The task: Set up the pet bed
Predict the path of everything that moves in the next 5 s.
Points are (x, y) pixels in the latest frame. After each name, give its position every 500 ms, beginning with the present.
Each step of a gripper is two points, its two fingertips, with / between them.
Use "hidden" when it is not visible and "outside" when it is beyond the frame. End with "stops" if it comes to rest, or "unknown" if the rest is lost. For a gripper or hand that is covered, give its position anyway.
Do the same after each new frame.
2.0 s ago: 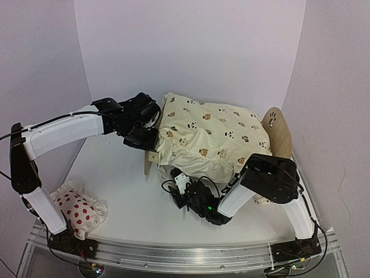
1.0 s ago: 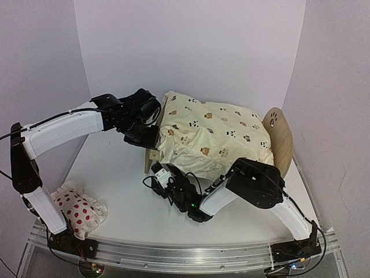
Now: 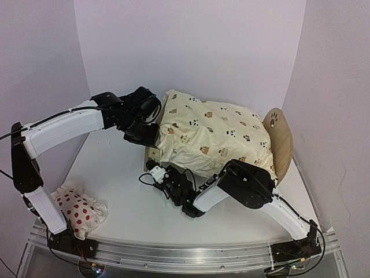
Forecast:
wooden pet bed frame: (219, 144) (218, 147) (217, 149) stops
cream animal-print mattress cushion: (214, 136) (213, 139) (212, 142) stops
robot's left gripper: (151, 141)/(154, 141) (150, 146)/(153, 146) (150, 153)/(152, 153) (150, 159)/(152, 160) (149, 153)/(151, 154) (149, 149)/(151, 150) (138, 149)/(154, 151) (140, 181)/(149, 182) (149, 194)/(156, 194) (155, 200)/(158, 200) (157, 198)/(157, 198)
robot's right gripper: (158, 163)/(158, 163) (164, 174)/(164, 174) (158, 184)/(158, 184) (154, 201)/(154, 201) (149, 206)/(149, 206) (150, 208)/(150, 208) (152, 214)/(152, 214) (152, 214)/(152, 214) (152, 214)/(152, 214) (153, 214)/(153, 214) (156, 217)/(164, 212)

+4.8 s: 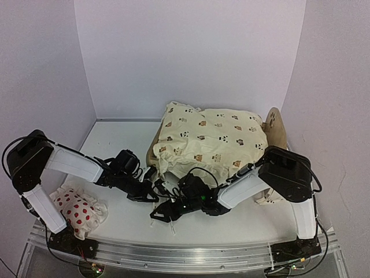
robot's left gripper: (158, 200)/(158, 200) (154, 196)/(155, 196) (154, 196)/(154, 196) (154, 196)/(154, 196) (149, 193)/(149, 193) (146, 186)/(146, 186) (151, 188)/(151, 188) (152, 198)/(153, 198) (143, 204)/(152, 203) (134, 208)/(142, 209) (134, 218)/(141, 220)
robot's right gripper: (152, 215)/(158, 212) (166, 217)/(175, 211) (174, 218)/(182, 213) (164, 215)/(167, 213) (146, 209)/(147, 208) (144, 208)/(149, 205) (158, 215)/(165, 210) (166, 216)/(174, 210) stops

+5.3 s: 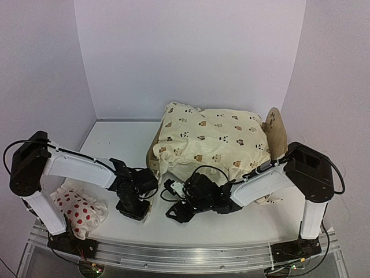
robot's left gripper: (138, 218)/(141, 219) (137, 213)/(137, 213) (144, 195)/(145, 195) (149, 179)/(149, 179) (153, 176)/(154, 176) (156, 176)/(156, 176) (158, 175)/(159, 175) (158, 176)/(160, 176) (144, 183)/(157, 186) (154, 190)/(164, 194) (157, 194)/(163, 196)
robot's right gripper: (167, 215)/(174, 208) (169, 214)/(177, 208) (171, 195)/(179, 190) (169, 184)/(174, 181) (164, 179)/(167, 177) (158, 177)/(162, 174) (157, 176)/(161, 172) (159, 172)/(159, 172) stops

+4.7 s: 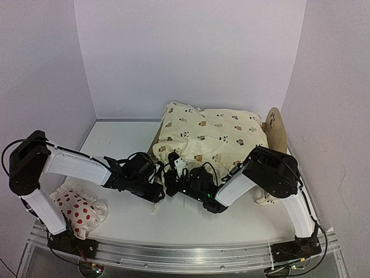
robot's left gripper: (154, 193)/(164, 196) (160, 195)/(161, 195) (155, 184)/(155, 184) (150, 165)/(150, 165) (141, 148)/(141, 148) (139, 149)/(139, 149) (133, 159)/(133, 159) (126, 168)/(135, 168) (135, 146)/(148, 147) (141, 152)/(153, 154) (145, 154)/(154, 154)
robot's right gripper: (160, 173)/(160, 173) (160, 174)/(160, 174) (166, 178)/(166, 178) (173, 183)/(173, 183) (183, 189)/(183, 189) (194, 189)/(194, 189) (193, 189)/(193, 189) (192, 192)/(198, 191) (199, 190)/(210, 185) (261, 132)/(285, 130) (276, 151)/(283, 151)

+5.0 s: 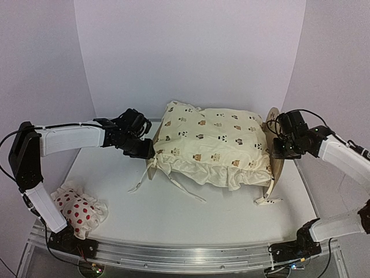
wooden pet bed frame: (215, 149) (208, 150) (184, 152) (177, 154) stops
cream animal-print mattress cushion: (210, 144) (204, 145) (181, 149) (174, 151) (171, 152) (171, 152) (171, 151) (170, 150) (167, 147) stops
robot's left gripper: (145, 154)/(154, 154) (133, 157)/(140, 158) (119, 158)/(127, 158) (112, 140)/(124, 140) (187, 138)/(198, 145) (216, 154)/(226, 165) (216, 159)/(216, 159) (214, 149)/(215, 149) (201, 135)/(202, 135) (198, 133)/(198, 134) (197, 132)/(197, 132)
robot's right gripper: (276, 151)/(281, 151) (270, 150)/(273, 150) (246, 148)/(248, 148) (228, 151)/(244, 148) (249, 162)/(264, 159) (253, 172)/(266, 169) (251, 176)/(264, 173) (236, 185)/(242, 183) (225, 176)/(230, 174) (220, 174)/(223, 173) (219, 172)/(220, 172)

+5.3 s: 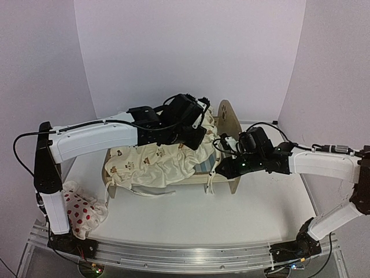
robot's left gripper: (196, 133)/(196, 133) (196, 132)/(196, 132) (195, 132)/(195, 132) (195, 133)/(195, 133) (195, 133)/(196, 133) (198, 135)/(198, 135) (204, 144)/(204, 144) (206, 147)/(206, 147) (205, 146)/(205, 147) stops
robot's right gripper: (216, 171)/(218, 170) (213, 169)/(213, 169) (221, 162)/(221, 162) (230, 141)/(230, 141) (233, 135)/(233, 135) (235, 153)/(235, 153) (230, 162)/(241, 159) (238, 164)/(253, 160) (230, 159)/(247, 153) (229, 157)/(243, 151) (230, 153)/(241, 149)

